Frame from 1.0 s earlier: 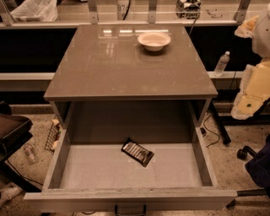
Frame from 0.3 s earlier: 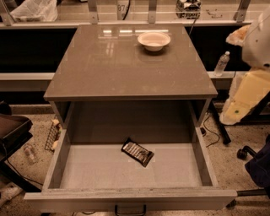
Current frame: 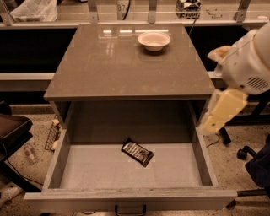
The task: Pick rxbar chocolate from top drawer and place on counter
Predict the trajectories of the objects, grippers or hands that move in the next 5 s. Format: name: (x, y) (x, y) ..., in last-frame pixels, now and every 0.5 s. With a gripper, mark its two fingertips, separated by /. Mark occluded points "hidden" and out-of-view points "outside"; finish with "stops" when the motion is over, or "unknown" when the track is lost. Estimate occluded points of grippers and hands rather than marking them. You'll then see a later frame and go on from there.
robot gripper with yellow fingers: (202, 132)/(209, 56) (168, 145)/(181, 79) (153, 150)/(170, 91) (149, 153)/(166, 95) (136, 163)/(156, 112) (127, 171)/(148, 127) (126, 174)/(148, 132) (125, 175)/(147, 136) (125, 173)/(146, 137) (127, 165)/(141, 140) (130, 157)/(136, 144)

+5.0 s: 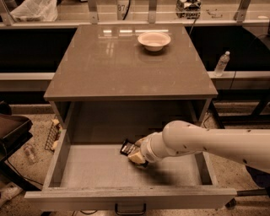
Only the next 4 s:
black RXBAR chocolate bar: (135, 153) (147, 132) (158, 110) (164, 88) (159, 65) (151, 59) (156, 64) (154, 64) (151, 67)
robot gripper with yellow fingers: (130, 157)/(136, 144) (141, 136)/(147, 123) (152, 115)/(158, 101) (158, 92)/(163, 79) (152, 67)/(157, 56) (143, 60)/(148, 51) (148, 65)/(153, 55) (146, 65)/(153, 55) (143, 67)/(152, 55)

